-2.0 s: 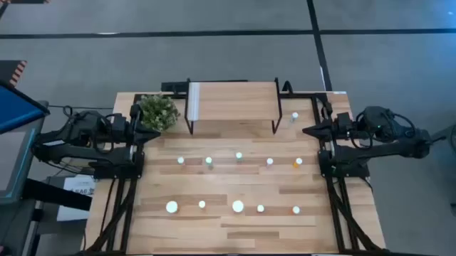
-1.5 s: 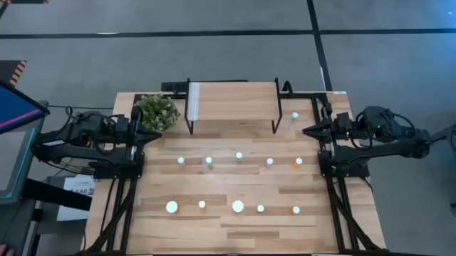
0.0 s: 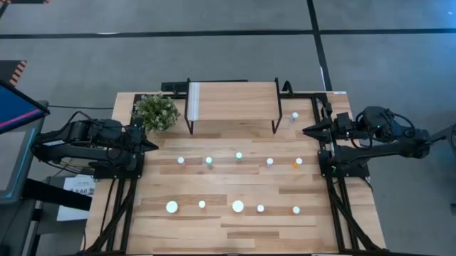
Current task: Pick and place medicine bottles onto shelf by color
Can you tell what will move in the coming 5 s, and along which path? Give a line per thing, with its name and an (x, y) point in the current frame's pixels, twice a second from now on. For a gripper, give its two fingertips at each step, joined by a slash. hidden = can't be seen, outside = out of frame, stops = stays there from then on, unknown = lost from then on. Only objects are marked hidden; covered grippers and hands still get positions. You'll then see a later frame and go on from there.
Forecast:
robot's right gripper: (302, 134)/(301, 131) (302, 134)/(301, 131) (302, 134)/(301, 131) (305, 127)/(304, 124) (298, 102)/(301, 100) (296, 101)/(298, 99) (302, 105)/(304, 104) (295, 113)/(301, 110) (290, 113)/(301, 110) stops

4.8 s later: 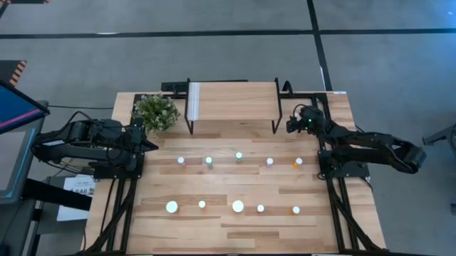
small gray-blue bottle with white cap: (296, 117) (297, 117) (296, 117) (297, 113) (291, 105) (281, 96) (271, 87) (268, 85) stops
robot's right gripper: (290, 117)/(299, 114) (291, 115)/(300, 113) (291, 116)/(298, 115) (292, 115)/(297, 114) (292, 101)/(297, 99) (285, 82)/(290, 80) (267, 83)/(272, 80) (263, 87)/(268, 84) (263, 88)/(271, 83) (271, 94)/(278, 88) (266, 137)/(270, 127)

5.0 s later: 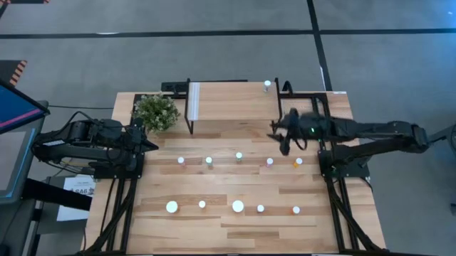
robot's left gripper: (158, 149)/(158, 149) (158, 149)/(158, 149) (159, 141)/(159, 141) (160, 128)/(160, 128) (157, 105)/(157, 105) (170, 112)/(170, 112) (188, 133)/(188, 133) (184, 150)/(187, 155) (177, 155)/(182, 163) stops
robot's right gripper: (266, 137)/(270, 127) (267, 164)/(266, 153) (259, 162)/(260, 151) (270, 162)/(268, 150) (286, 177)/(281, 164) (277, 179)/(274, 166) stops

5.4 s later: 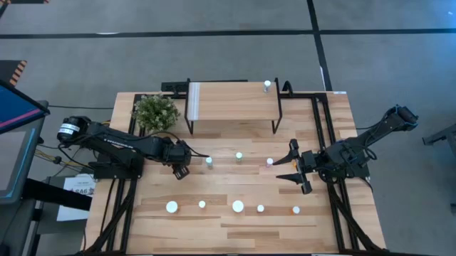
robot's left gripper: (180, 158)/(182, 162) (191, 151)/(193, 155) (202, 92)/(205, 96) (203, 84)/(206, 87) (201, 82)/(204, 86) (202, 83)/(204, 86) (200, 84)/(204, 88) (197, 84)/(201, 90) (193, 84)/(198, 91) (193, 140)/(194, 150) (181, 177)/(181, 178)

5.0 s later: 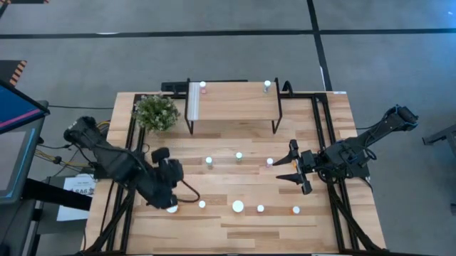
large orange bottle with white cap: (172, 207) hidden hidden (172, 207) hidden hidden (202, 153) (210, 137) hidden hidden hidden
robot's left gripper: (181, 177)/(181, 178) (175, 192)/(178, 201) (171, 199)/(174, 213) (171, 197)/(175, 212) (171, 200)/(174, 213) (171, 192)/(173, 201) (192, 131)/(196, 142) (198, 136)/(201, 144) (204, 137)/(210, 144) (208, 133)/(215, 139) (208, 133)/(214, 139)

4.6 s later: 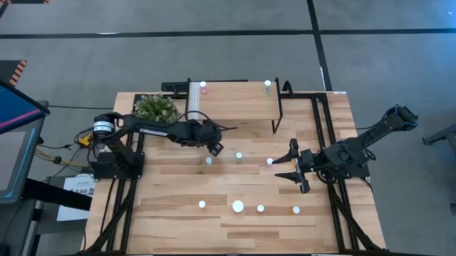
large orange bottle with white cap: hidden hidden hidden hidden hidden hidden hidden (225, 139) (227, 142) (235, 152) (240, 155)
robot's left gripper: (208, 133)/(214, 139) (207, 133)/(214, 139) (211, 133)/(219, 139) (210, 138)/(217, 142) (207, 134)/(216, 138) (208, 136)/(217, 141) (210, 138)/(216, 141) (216, 141)/(221, 146) (219, 142)/(224, 149) (235, 157)/(237, 165) (238, 156)/(240, 164)
robot's right gripper: (275, 175)/(272, 163) (275, 175)/(272, 163) (275, 175)/(272, 163) (275, 176)/(273, 164) (276, 176)/(273, 164) (276, 176)/(273, 164) (276, 176)/(273, 164) (276, 176)/(273, 164) (276, 176)/(273, 164) (272, 166)/(270, 154) (257, 157)/(256, 146)

